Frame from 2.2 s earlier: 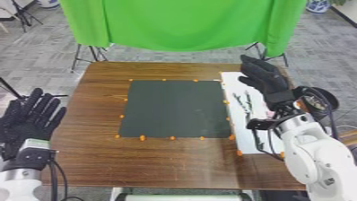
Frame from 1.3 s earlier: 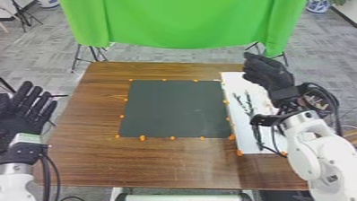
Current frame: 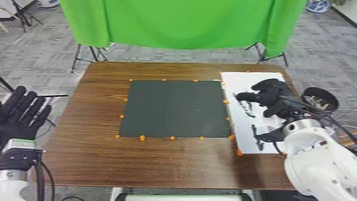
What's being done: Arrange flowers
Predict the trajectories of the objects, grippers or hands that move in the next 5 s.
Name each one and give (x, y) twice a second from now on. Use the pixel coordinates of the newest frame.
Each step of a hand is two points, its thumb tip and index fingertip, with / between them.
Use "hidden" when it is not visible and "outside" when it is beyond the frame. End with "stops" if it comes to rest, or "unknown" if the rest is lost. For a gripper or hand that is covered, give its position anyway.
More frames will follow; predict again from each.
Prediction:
short green leafy sprig: (257, 137) (257, 137) (257, 137) (258, 137) (257, 134) (251, 129) (204, 117) (166, 120) hidden hidden hidden
left: (0, 103)/(21, 89) (0, 104)/(24, 92) (2, 106)/(27, 95) (5, 108)/(30, 97) (8, 110)/(33, 99) (9, 111)/(35, 99) (0, 113)/(24, 102) (13, 107)/(36, 96) (27, 102)/(50, 91) (37, 102)/(57, 92) (31, 101)/(52, 92)
right: (237, 97)/(253, 88) (250, 122)/(268, 106) (250, 139)/(265, 125) (255, 145)/(263, 135) (258, 142)/(261, 136) (249, 135)/(254, 132) (203, 121)/(208, 119) (165, 124)/(168, 120) (150, 129)/(153, 123) (144, 131)/(147, 125) (142, 132)/(147, 124)

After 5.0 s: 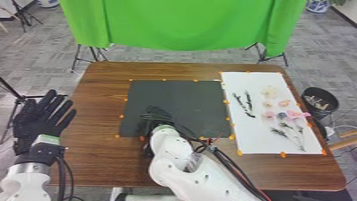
branched green sprig with thin stems: (289, 136) (289, 136) (289, 136) (289, 136) (289, 136) (292, 135) (288, 124) (249, 105) (187, 98) (163, 109) (165, 117)
left: (31, 101)/(52, 92) (31, 102)/(52, 93) (16, 104)/(39, 94) (14, 107)/(37, 97) (12, 110)/(35, 99) (14, 112)/(37, 102) (16, 114)/(39, 103) (20, 114)/(43, 104) (26, 113)/(49, 104) (32, 111)/(54, 102) (33, 110)/(54, 101)
right: (142, 132)/(147, 124) (134, 122)/(146, 107) (180, 90)/(195, 80) (228, 107)/(243, 97) (276, 124)/(292, 114) (290, 135)/(302, 128) (286, 132)/(292, 129) (248, 114)/(255, 110) (184, 105)/(192, 101) (161, 117)/(168, 113) (163, 123)/(170, 120)

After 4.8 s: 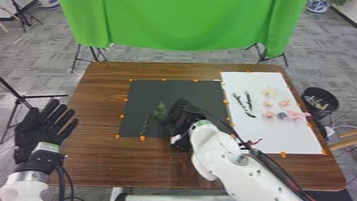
branched green sprig with thin stems: (165, 116) (165, 119) (165, 122) stops
dark green forked sprig: (244, 104) (244, 104) (244, 104) (244, 104) (244, 104) (244, 104) hidden hidden (245, 104) (237, 108) (208, 107)
left: (34, 110)/(55, 102) (32, 110)/(53, 101) (29, 112)/(51, 103) (28, 113)/(50, 104) (27, 115)/(49, 106) (27, 116)/(49, 107) (26, 117)/(49, 108) (26, 117)/(49, 107) (26, 117)/(49, 108) (29, 118)/(51, 109) (29, 118)/(51, 109)
right: (163, 123)/(170, 119) (163, 123)/(170, 120) (156, 123)/(170, 116) (167, 124)/(177, 116) (176, 133)/(182, 125) (179, 129)/(186, 120) (216, 101)/(230, 93) (234, 105)/(246, 99) (242, 111)/(248, 104) (239, 116)/(244, 110) (210, 114)/(218, 111)

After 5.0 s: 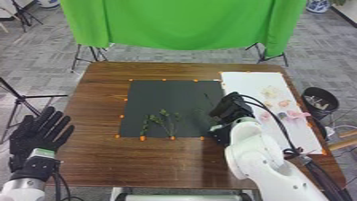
dark green forked sprig: (208, 107) (195, 118) (195, 122) stops
pink rose head: (266, 116) (266, 116) (266, 116) (266, 116) (266, 116) (266, 116) (260, 115) (252, 113) (204, 114) (146, 115) (139, 124)
left: (29, 118)/(51, 109) (30, 117)/(51, 108) (28, 117)/(50, 108) (31, 114)/(53, 106) (35, 112)/(56, 103) (36, 111)/(58, 101) (38, 111)/(59, 101) (39, 112)/(60, 103) (44, 111)/(65, 103) (50, 111)/(70, 103) (53, 108)/(73, 100)
right: (210, 114)/(218, 111) (199, 124)/(206, 122) (199, 132)/(205, 126) (233, 123)/(240, 113) (267, 114)/(276, 100) (270, 121)/(271, 106) (263, 119)/(263, 108) (255, 115)/(255, 108) (207, 115)/(206, 108) (149, 116)/(147, 108) (141, 126)/(138, 116)

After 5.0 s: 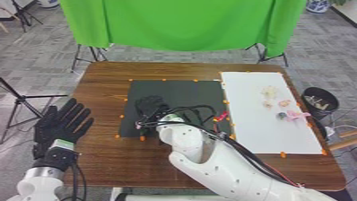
pink rose head: (139, 124) (140, 124) (141, 136) (141, 136) hidden hidden (140, 134) (140, 133) (139, 132) (138, 135) (135, 128)
left: (53, 108)/(73, 100) (55, 109)/(74, 102) (54, 109)/(74, 102) (51, 113)/(70, 104) (54, 113)/(74, 105) (56, 113)/(76, 106) (58, 113)/(78, 106) (60, 113)/(79, 107) (63, 114)/(82, 107) (65, 113)/(85, 106) (66, 113)/(85, 106)
right: (141, 126)/(138, 116) (141, 125)/(139, 114) (143, 125)/(139, 111) (137, 131)/(133, 119) (136, 146)/(132, 135) (133, 144)/(130, 133) (131, 141)/(128, 131) (140, 129)/(135, 118) (143, 128)/(137, 119) (141, 134)/(135, 126) (139, 126)/(133, 119)

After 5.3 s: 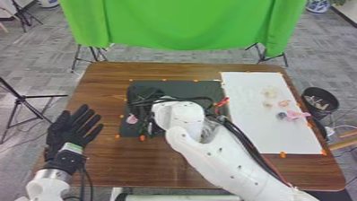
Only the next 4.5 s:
left: (66, 113)/(85, 106) (67, 112)/(86, 106) (66, 112)/(85, 105) (63, 114)/(82, 107) (61, 114)/(80, 108) (57, 117)/(76, 109) (53, 117)/(73, 108) (53, 118)/(74, 109) stops
right: (136, 117)/(131, 110) (138, 121)/(132, 113) (139, 126)/(133, 116) (143, 124)/(138, 112) (139, 124)/(134, 111) (195, 91)/(200, 72) (276, 114)/(281, 104) (278, 122)/(280, 110) (272, 120)/(272, 112) (220, 103)/(219, 96)

